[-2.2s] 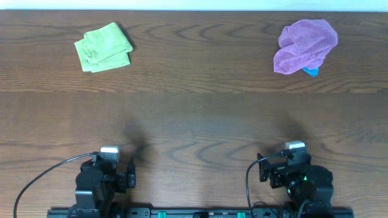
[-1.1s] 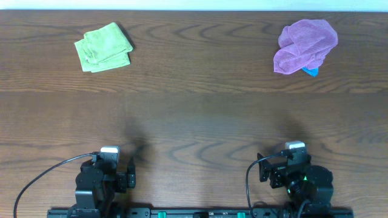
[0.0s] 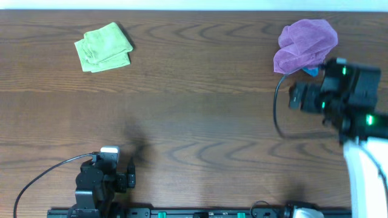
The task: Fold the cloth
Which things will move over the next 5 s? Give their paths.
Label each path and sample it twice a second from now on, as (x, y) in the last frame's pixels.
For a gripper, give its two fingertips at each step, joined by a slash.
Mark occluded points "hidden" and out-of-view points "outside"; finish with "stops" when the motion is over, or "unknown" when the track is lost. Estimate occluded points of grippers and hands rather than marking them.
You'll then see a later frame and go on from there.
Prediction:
purple cloth: (305, 46) (305, 46) (305, 46) (305, 46) (305, 46) (304, 46) (301, 48) (277, 58) (220, 87) (184, 110) (205, 115)
robot's right gripper: (291, 85)/(325, 89) (300, 48)/(331, 53) (297, 41)/(324, 45) (293, 45)/(315, 49) (292, 45)/(313, 48) (295, 48)/(306, 50) (301, 46)/(301, 46) (283, 43)/(283, 43) (220, 68)/(220, 68) (163, 95)/(163, 95) (237, 101)/(244, 96)

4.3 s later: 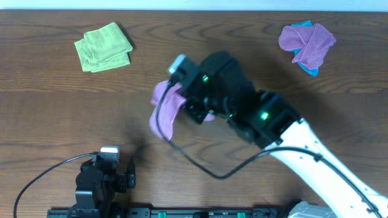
purple cloth: (176, 108) (197, 113) (217, 118) (234, 122) (234, 122) (234, 122) (234, 122) (230, 122) (220, 117) (203, 100) (192, 90)
robot's right gripper: (174, 92)/(174, 92) (193, 102)/(193, 102) (251, 97)/(281, 88) (223, 115)/(244, 99) (217, 130)/(235, 114) (220, 131)/(236, 116) (220, 129)/(235, 115) (228, 125)/(228, 125) (208, 97)/(208, 97) (195, 61)/(195, 61) (163, 65)/(180, 45)

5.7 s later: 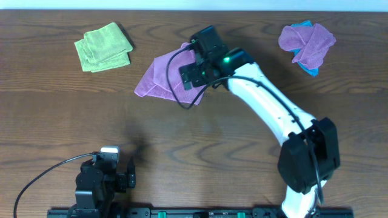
purple cloth: (176, 76) (176, 76) (176, 76) (176, 76) (181, 78) (191, 83) (200, 88) (204, 90) stops
robot's left gripper: (102, 156)/(132, 159) (102, 156)/(132, 158) (107, 154)/(137, 158) (110, 153)/(139, 158) (115, 151)/(143, 158) (121, 135)/(148, 141) (130, 127)/(149, 129) (150, 125)/(162, 112) (162, 120)/(172, 104) (170, 125)/(182, 109) (170, 122)/(182, 106)
robot's right gripper: (183, 78)/(210, 70) (187, 83)/(208, 84) (187, 93)/(207, 95) (187, 92)/(205, 95) (190, 92)/(199, 93) (212, 95)/(212, 95) (225, 95)/(225, 95) stops

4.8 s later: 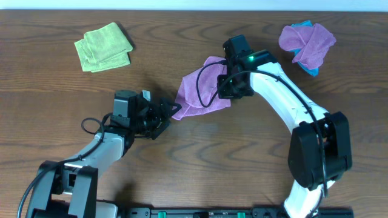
purple cloth: (204, 90) (204, 90) (204, 89) (204, 89) (204, 88) (205, 87) (204, 84) (202, 81) (202, 59) (210, 35) (208, 52)
robot's left gripper: (169, 123)/(181, 107) (170, 121)/(182, 105) (175, 119)/(186, 103) (177, 115)/(185, 101) (177, 113)/(185, 101) (179, 96)/(179, 96) (166, 91)/(166, 90) (158, 80)/(158, 80) (152, 41)/(152, 40) (159, 18)/(159, 18) (165, 48)/(165, 47)
robot's right gripper: (225, 94)/(225, 94) (225, 93)/(225, 93) (225, 93)/(225, 93) (225, 93)/(225, 93) (225, 93)/(225, 93) (226, 94)/(226, 94) (227, 96)/(227, 96) (226, 91)/(226, 91) (225, 41)/(225, 41) (238, 17)/(238, 17) (236, 54)/(236, 54)

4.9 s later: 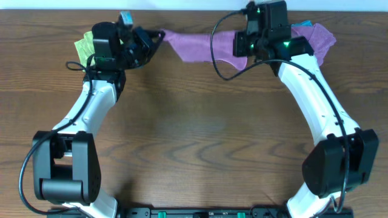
purple cloth: (209, 47) (207, 72) (209, 79) (210, 86) (212, 91) (212, 91) (210, 94) (208, 97) stops
robot's left gripper: (163, 38)/(164, 37) (165, 83)/(166, 83) (147, 99)/(162, 86) (145, 106)/(161, 92) (157, 117)/(173, 105) (170, 123)/(182, 114) (180, 121)/(181, 121) (169, 127)/(180, 118) (161, 125)/(173, 115) (161, 125)/(174, 116) (167, 126)/(178, 118)
robot's right gripper: (236, 44)/(236, 44) (237, 79)/(237, 79) (226, 99)/(252, 94) (245, 95)/(272, 92) (244, 118)/(267, 121) (243, 118)/(264, 121) stops

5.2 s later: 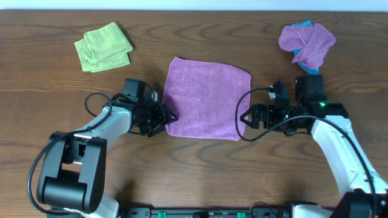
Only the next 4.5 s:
purple cloth: (206, 99) (206, 99) (207, 99) (206, 102) (204, 105) (202, 109) (201, 108) (207, 101) (209, 90) (209, 87)
robot's left gripper: (166, 127)/(178, 119) (166, 129)/(176, 123) (170, 126)/(173, 124) (165, 144)/(166, 144) (165, 144)/(166, 144) (166, 141)/(166, 141) (167, 141)/(167, 141) (170, 121)/(170, 121) (169, 93)/(170, 92) (170, 80)/(171, 80)
robot's right gripper: (241, 118)/(263, 121) (241, 118)/(263, 121) (241, 118)/(262, 121) (244, 121)/(266, 125) (240, 133)/(259, 137) (229, 134)/(247, 137) (235, 133)/(235, 133) (240, 118)/(240, 118) (244, 105)/(244, 105) (242, 82)/(242, 82)

